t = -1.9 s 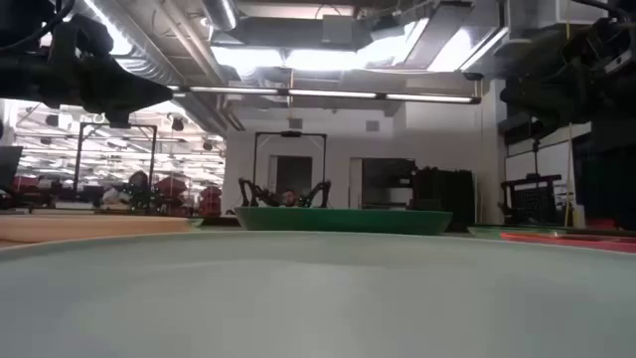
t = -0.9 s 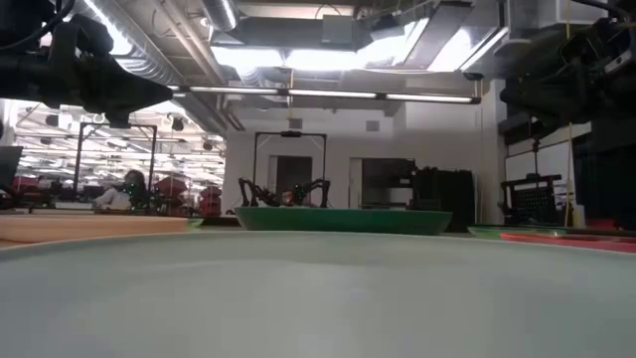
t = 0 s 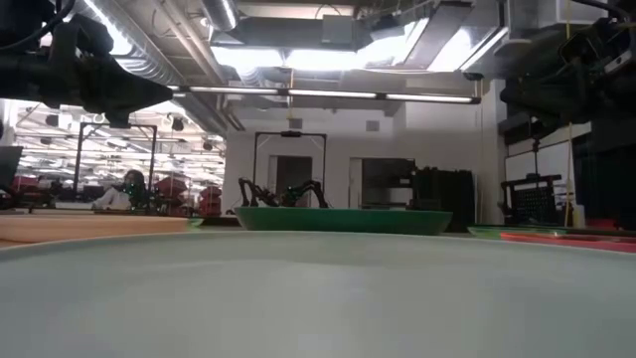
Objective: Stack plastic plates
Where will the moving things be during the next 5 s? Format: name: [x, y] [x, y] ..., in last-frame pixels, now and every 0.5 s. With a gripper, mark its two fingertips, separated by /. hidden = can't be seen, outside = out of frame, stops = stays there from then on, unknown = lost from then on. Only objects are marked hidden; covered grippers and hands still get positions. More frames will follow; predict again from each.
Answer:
dark green deep plate: [343, 222] [343, 222] [343, 222] [343, 222] [343, 222] [343, 222] [343, 222] [343, 222] [347, 221] [353, 220] [359, 220]
robot's left gripper: [171, 96]/[171, 95] [172, 65]/[172, 63] [181, 57]/[181, 56] [197, 59]/[196, 58] [225, 28]/[225, 27] [253, 46]/[253, 45] [257, 63]/[258, 62] [257, 62]/[258, 61] stops
robot's right gripper: [510, 89]/[509, 91] [509, 84]/[507, 85] [498, 100]/[497, 101] [482, 114]/[482, 115] [451, 121]/[451, 124] [416, 156]/[422, 163] [404, 186]/[413, 188] [403, 187]/[411, 192] [406, 217]/[415, 221] [406, 219]/[413, 221] [409, 219]/[410, 220]

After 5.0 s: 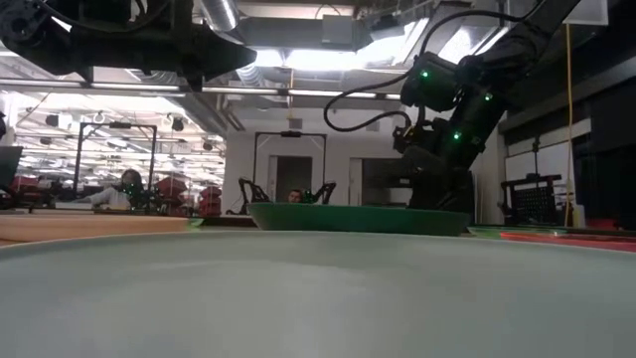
dark green deep plate: [359, 220] [364, 218] [375, 209] [394, 199] [401, 197] [420, 166] [432, 135] [430, 118] [425, 106] [411, 113] [397, 119]
robot's right gripper: [409, 219]/[410, 220] [406, 215]/[407, 215] [403, 187]/[403, 187] [402, 167]/[402, 168] [402, 166]/[402, 166] [397, 152]/[397, 152] [395, 128]/[395, 128] [381, 124]/[381, 124] [363, 153]/[363, 153] [357, 178]/[357, 178] [358, 167]/[358, 167]

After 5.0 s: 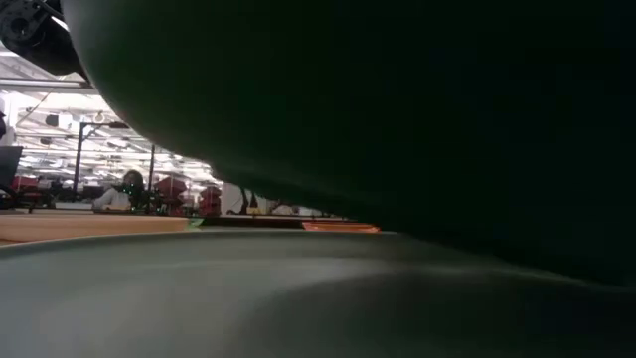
dark green deep plate: [397, 119] [373, 266] [353, 241] [353, 241] [353, 241] [341, 237] [326, 221] [320, 200] [318, 184] [437, 244] [415, 236]
large pale grey plate: [318, 303] [318, 303] [318, 303] [318, 303] [318, 303] [310, 309] hidden hidden [315, 259] [401, 234] [421, 280]
robot's right gripper: [358, 167]/[358, 167] [353, 163]/[352, 168] [372, 149]/[366, 165] [471, 148]/[467, 158] [508, 209]/[503, 222] [491, 217]/[485, 234] [477, 233]/[472, 249] [479, 239]/[473, 254] [473, 250]/[472, 254] [450, 239]/[449, 239] [390, 214]/[390, 214]

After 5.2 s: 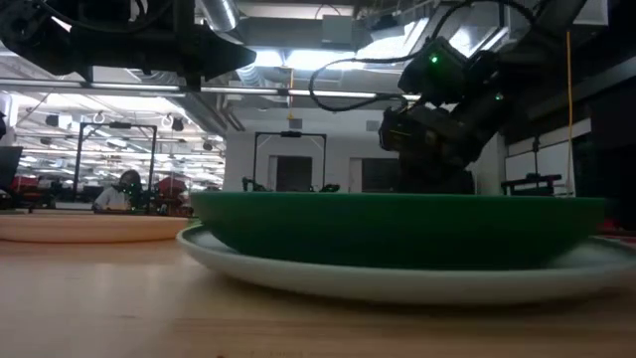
dark green deep plate: [399, 232] [352, 220] [336, 216] [337, 219] stops
large pale grey plate: [409, 265] [356, 244] [341, 236] [343, 239] stops
robot's left gripper: [257, 58]/[257, 57] [257, 58]/[257, 57] [257, 58]/[257, 57] [257, 57]/[257, 57] [256, 52]/[257, 51] [256, 45]/[257, 38] [257, 46]/[258, 38] [257, 47]/[258, 38] [257, 52]/[259, 43] [265, 51]/[265, 46] [165, 108]/[157, 102]
robot's right gripper: [381, 212]/[381, 213] [368, 205]/[368, 206] [364, 200]/[364, 201] [371, 221]/[371, 221] [387, 186]/[391, 189] [497, 140]/[490, 146] [521, 156]/[515, 161] [513, 183]/[512, 187] [506, 191]/[503, 197] [443, 119]/[436, 128] [487, 100]/[466, 111]

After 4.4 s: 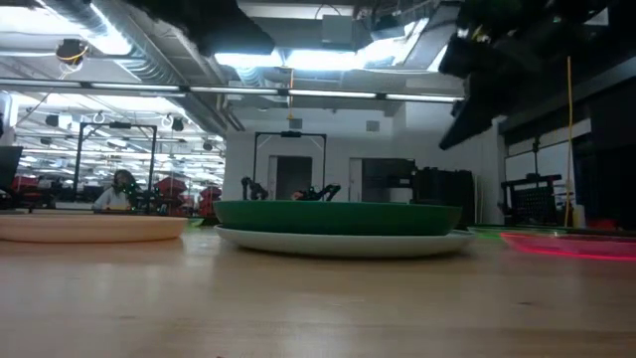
opaque pink plate: hidden hidden hidden hidden hidden hidden hidden [422, 134] [387, 154] [353, 180] [338, 195]
robot's left gripper: [271, 51]/[273, 46] [183, 92]/[176, 85] [139, 167]/[129, 168] [153, 162]/[145, 162] [157, 161]/[150, 161] [170, 154]/[165, 154] [173, 152]/[169, 151] [180, 147]/[176, 146] [182, 145]/[179, 144] stops
robot's right gripper: [450, 130]/[444, 139] [479, 99]/[460, 111] [577, 125]/[543, 139] outside outside outside [566, 115]/[566, 115] [456, 120]/[456, 121] [402, 138]/[402, 138] [377, 168]/[377, 168] [368, 184]/[368, 184]

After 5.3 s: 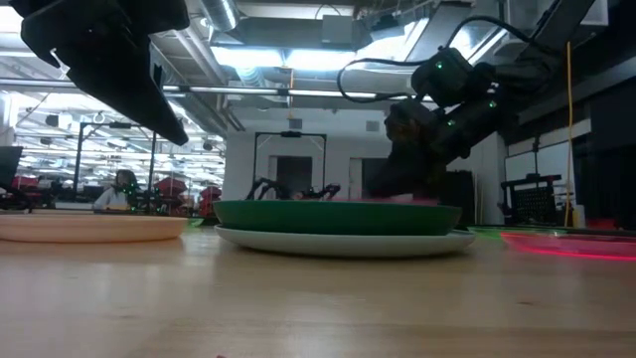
peach plate: [84, 228] [84, 228] [84, 228] [84, 228] [84, 228] [88, 225] [122, 203] [200, 145] [259, 116] [304, 103] [347, 138]
robot's left gripper: [186, 143]/[183, 142] [135, 163]/[127, 164] [77, 198]/[66, 202] [74, 204]/[64, 208] [67, 238]/[56, 244] [67, 240]/[66, 240] [108, 205]/[107, 205] [188, 140]/[187, 141] [242, 104]/[241, 104] [287, 91]/[286, 91] [353, 114]/[353, 114]
robot's right gripper: [368, 180]/[370, 187] [396, 141]/[393, 148] [422, 156]/[419, 159] [418, 156]/[417, 158] [415, 150]/[414, 153] [414, 148]/[412, 150] [414, 148]/[412, 150] [415, 149]/[413, 152] [415, 149]/[413, 152] [430, 139]/[426, 142] [458, 122]/[453, 126]

